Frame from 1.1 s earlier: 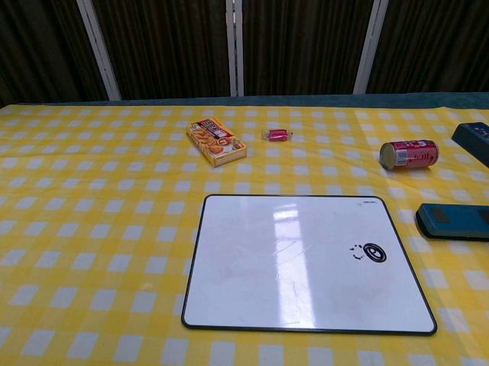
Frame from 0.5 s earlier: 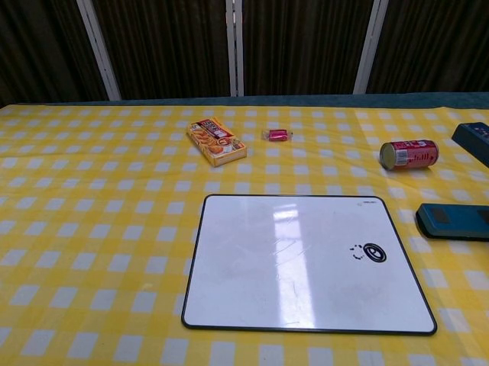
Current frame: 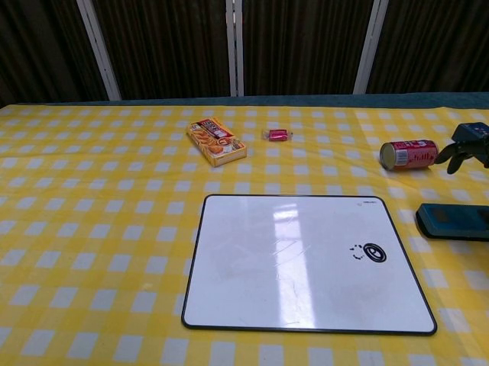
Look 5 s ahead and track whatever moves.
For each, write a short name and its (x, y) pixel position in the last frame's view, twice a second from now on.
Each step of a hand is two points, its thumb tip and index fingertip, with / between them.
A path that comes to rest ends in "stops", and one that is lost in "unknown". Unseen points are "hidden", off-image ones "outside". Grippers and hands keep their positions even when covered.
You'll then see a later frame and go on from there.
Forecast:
blue whiteboard eraser: (460, 222) (460, 222) (458, 220) (432, 214) (387, 213) (381, 241) (387, 274) (388, 242) (398, 246) (406, 263) (410, 233)
right robot hand: (486, 225)/(436, 162) (467, 236)/(424, 184) (462, 235)/(429, 198) (437, 229)/(405, 196) (389, 229)/(358, 196) (382, 257)/(350, 225) (393, 293)/(353, 259) (389, 257)/(358, 228) (401, 263)/(367, 232) (411, 281)/(373, 248) (411, 249)/(379, 219)

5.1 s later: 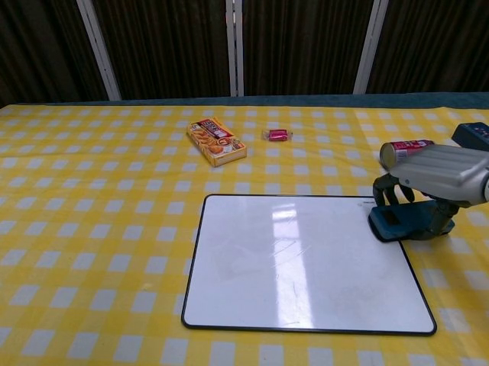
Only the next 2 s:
blue whiteboard eraser: (411, 221) (419, 255) (440, 234) (451, 197) (449, 205)
right robot hand: (410, 236)/(381, 207) (426, 273)/(387, 241) (446, 251)/(408, 219) (456, 212)/(416, 167) (459, 222)/(405, 155)

